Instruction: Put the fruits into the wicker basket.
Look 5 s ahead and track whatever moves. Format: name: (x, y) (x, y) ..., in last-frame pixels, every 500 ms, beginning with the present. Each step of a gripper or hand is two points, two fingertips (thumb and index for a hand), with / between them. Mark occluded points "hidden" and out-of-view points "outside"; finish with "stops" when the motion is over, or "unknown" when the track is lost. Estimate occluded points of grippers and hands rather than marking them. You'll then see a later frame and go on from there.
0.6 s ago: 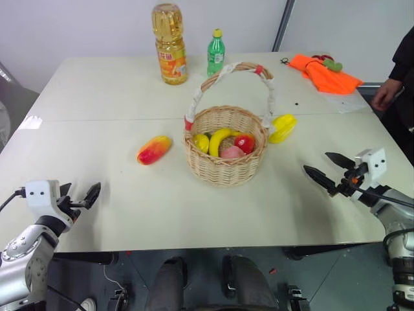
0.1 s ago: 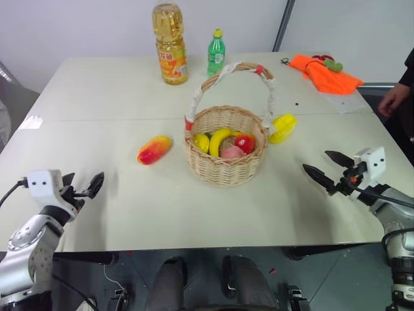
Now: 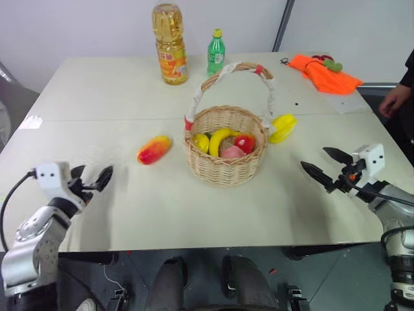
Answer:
red-yellow mango: (154, 150) (152, 149) (150, 149) (159, 143) (219, 124) (213, 130) (222, 136) stops
yellow starfruit: (281, 128) (281, 128) (281, 128) (281, 128) (281, 128) (278, 126) (279, 124) (279, 126) (279, 129) (267, 132) (229, 119)
left gripper: (85, 165)/(113, 166) (111, 156)/(131, 160) (136, 147)/(149, 154) (150, 135)/(169, 148) (210, 117)/(228, 137) (206, 134)/(223, 161) (204, 146)/(219, 176) (202, 147)/(219, 176) (194, 145)/(211, 172) (167, 139)/(184, 160) (163, 140)/(180, 163)
right gripper: (300, 161)/(322, 148) (275, 171)/(292, 147) (249, 180)/(263, 146) (252, 171)/(265, 137) (269, 147)/(288, 123) (277, 121)/(300, 113) (274, 114)/(290, 111) (277, 116)/(290, 115) (282, 119)/(291, 116) (271, 122)/(282, 111) (224, 112)/(238, 100)
human hand: (380, 111)/(387, 117) (377, 110)/(384, 116) (374, 110)/(380, 115) (379, 113)/(385, 118) (380, 111)/(387, 117) (376, 108)/(382, 113) (378, 108)/(383, 114) (379, 109)/(385, 114) (379, 107)/(384, 112) (376, 102)/(381, 108) (378, 108)/(384, 113)

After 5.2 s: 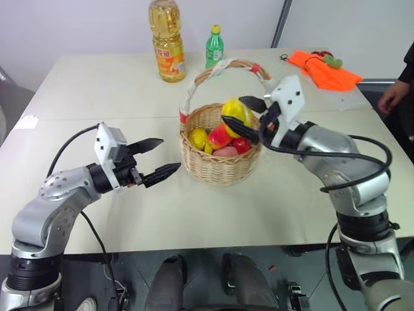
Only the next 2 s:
red-yellow mango: (223, 134) (219, 133) (252, 126) (285, 118) (309, 111)
yellow starfruit: (237, 118) (236, 137) (269, 130) (302, 123) (326, 115)
wicker fruit basket: (223, 133) (223, 133) (257, 125) (291, 116) (315, 108)
left gripper: (164, 140)/(182, 163) (169, 142)/(186, 165) (171, 143)/(188, 164) (172, 143)/(190, 163) (158, 148)/(179, 165)
right gripper: (221, 116)/(238, 98) (270, 117)/(289, 102) (302, 115)/(318, 104) (335, 113)/(347, 106) (359, 124)/(384, 121)

